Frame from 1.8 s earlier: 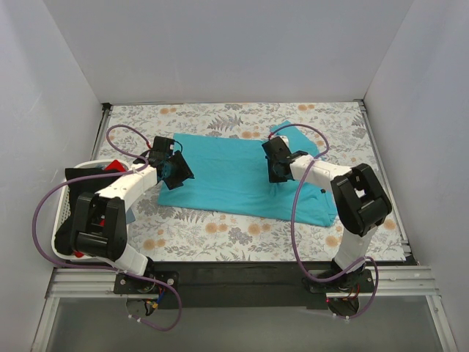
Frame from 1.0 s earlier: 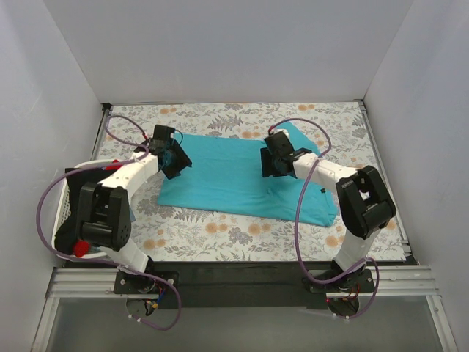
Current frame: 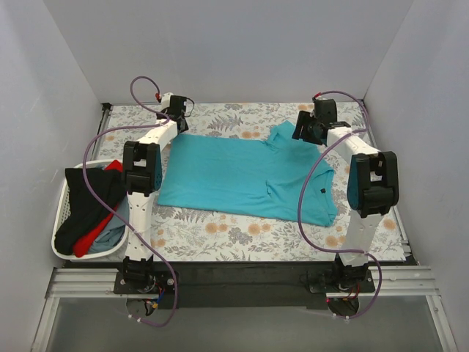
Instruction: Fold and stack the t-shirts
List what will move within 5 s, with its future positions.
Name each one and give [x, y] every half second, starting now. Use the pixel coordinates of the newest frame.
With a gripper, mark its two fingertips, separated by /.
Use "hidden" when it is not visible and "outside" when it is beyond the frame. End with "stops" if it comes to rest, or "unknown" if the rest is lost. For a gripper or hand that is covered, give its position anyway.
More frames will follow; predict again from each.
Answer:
robot's left gripper: [169, 133]/[177, 130] [171, 135]/[178, 132] [176, 134]/[177, 134] [176, 134]/[176, 134] [176, 134]/[176, 134] [174, 134]/[174, 134] [169, 128]/[169, 128] [165, 130]/[165, 130] [159, 146]/[159, 146] [158, 153]/[158, 153] [157, 155]/[157, 155]
robot's right gripper: [293, 136]/[308, 139] [297, 136]/[312, 140] [298, 132]/[312, 136] [295, 128]/[309, 132] [294, 130]/[300, 131] [298, 129]/[298, 129] [300, 122]/[300, 122] [308, 126]/[308, 126] [312, 148]/[312, 148] [313, 158]/[313, 158] [314, 165]/[314, 165]

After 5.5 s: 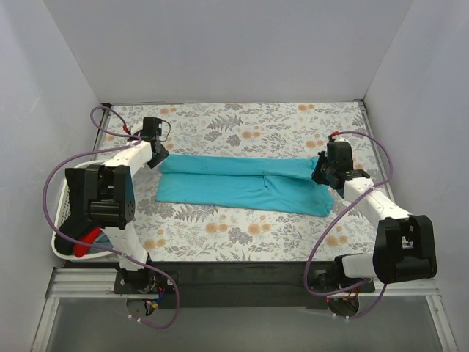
robot's left gripper: [155, 163]/[160, 160] [166, 157]/[174, 152] [195, 165]/[202, 161] [209, 170]/[216, 167] [210, 170]/[216, 167] [211, 171]/[217, 168] [212, 174]/[218, 171] [212, 172]/[219, 169] stops
robot's right gripper: [313, 174]/[315, 174] [305, 165]/[320, 169] [298, 161]/[311, 164] [294, 166]/[301, 167] [297, 170]/[297, 170] [294, 173]/[294, 173] [289, 191]/[292, 191] [282, 176]/[298, 176] [273, 172]/[284, 172] [276, 177]/[276, 177] [270, 187]/[270, 187]

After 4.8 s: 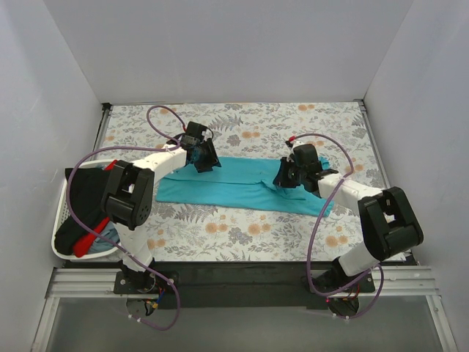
turquoise t-shirt: [245, 184] [245, 184] [245, 184] [245, 184] [245, 184] [245, 184] [245, 184] [245, 183] [246, 183] [251, 183] [260, 186]
robot's left gripper: [214, 169]/[220, 166] [215, 172]/[221, 169] [216, 171]/[223, 168] [229, 176]/[236, 174] [234, 177]/[241, 176] [234, 177]/[241, 176] [217, 179]/[224, 177] [210, 182]/[217, 180] [202, 189]/[208, 188] [207, 196]/[211, 195] [266, 219]/[270, 217]
robot's right gripper: [274, 181]/[274, 181] [262, 192]/[263, 192] [271, 181]/[274, 180] [286, 183]/[289, 183] [286, 200]/[289, 200] [286, 191]/[291, 191] [278, 203]/[286, 203] [288, 197]/[304, 198] [294, 185]/[311, 188] [296, 165]/[311, 169] [277, 133]/[292, 135]

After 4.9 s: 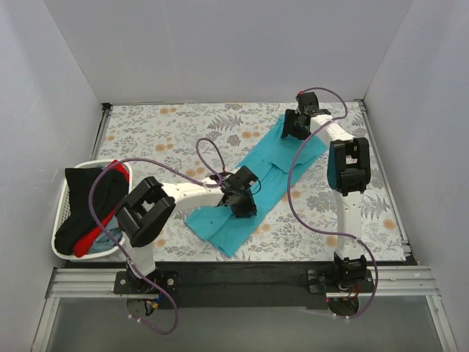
turquoise t-shirt: [258, 184] [267, 191] [267, 191] [267, 191] [266, 188] [263, 179] [262, 175] [262, 175] [262, 175] [261, 177] [259, 180]
robot's left gripper: [251, 216]/[255, 215] [283, 220]/[288, 219] [267, 200]/[273, 198] [235, 194]/[241, 190] [222, 186]/[228, 183] [221, 190]/[228, 185] [225, 217]/[233, 214] [230, 232]/[236, 231] [236, 240]/[240, 239] [236, 241]/[236, 241] [231, 247]/[231, 247]
robot's right gripper: [282, 136]/[296, 139] [259, 134]/[275, 132] [262, 124]/[283, 123] [260, 152]/[275, 151] [248, 143]/[263, 141] [240, 136]/[259, 134] [271, 158]/[288, 159] [285, 221]/[299, 221] [282, 237]/[296, 237] [291, 239]/[292, 239] [288, 245]/[289, 245]

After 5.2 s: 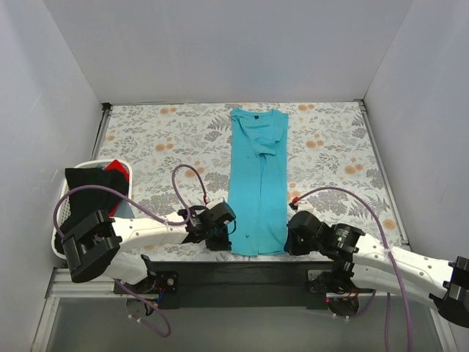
turquoise t-shirt: [259, 182] [258, 169] [258, 159] [258, 156] stops
robot's left gripper: [229, 248]/[230, 248] [239, 205]/[239, 205] [240, 175]/[241, 175] [239, 161]/[239, 161] [235, 160]/[239, 159] [232, 157]/[232, 157] [240, 160]/[240, 160] [234, 153]/[234, 153] [231, 151]/[231, 151] [225, 159]/[227, 159] [227, 194]/[229, 193]
robot's right gripper: [285, 247]/[286, 247] [278, 202]/[278, 202] [280, 169]/[280, 169] [282, 162]/[282, 162] [283, 158]/[285, 158] [273, 157]/[284, 157] [264, 161]/[274, 161] [265, 158]/[275, 158] [265, 157]/[278, 157] [276, 167]/[284, 167] [282, 197]/[290, 198]

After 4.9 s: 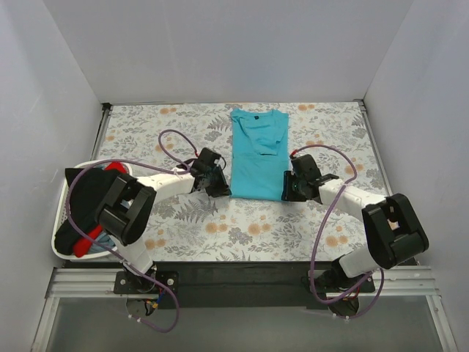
turquoise t-shirt: [259, 154] [259, 154] [259, 154] [259, 155] [253, 169] [243, 191] [242, 176] [242, 170] [241, 166] stops
robot's left gripper: [229, 193]/[230, 192] [227, 192]/[232, 190] [229, 194]/[234, 191] [232, 193]/[232, 193] [226, 207]/[226, 207] [215, 229]/[215, 229] [210, 189]/[210, 189] [215, 151]/[215, 151] [202, 149]/[213, 140] [213, 142]/[215, 140] [214, 150]/[217, 149]
robot's right gripper: [282, 197]/[290, 197] [281, 196]/[293, 198] [283, 197]/[293, 200] [283, 196]/[286, 197] [283, 208]/[283, 208] [276, 234]/[276, 234] [273, 187]/[273, 187] [270, 154]/[270, 154] [259, 141]/[274, 142] [253, 144]/[267, 143] [256, 158]/[269, 157]

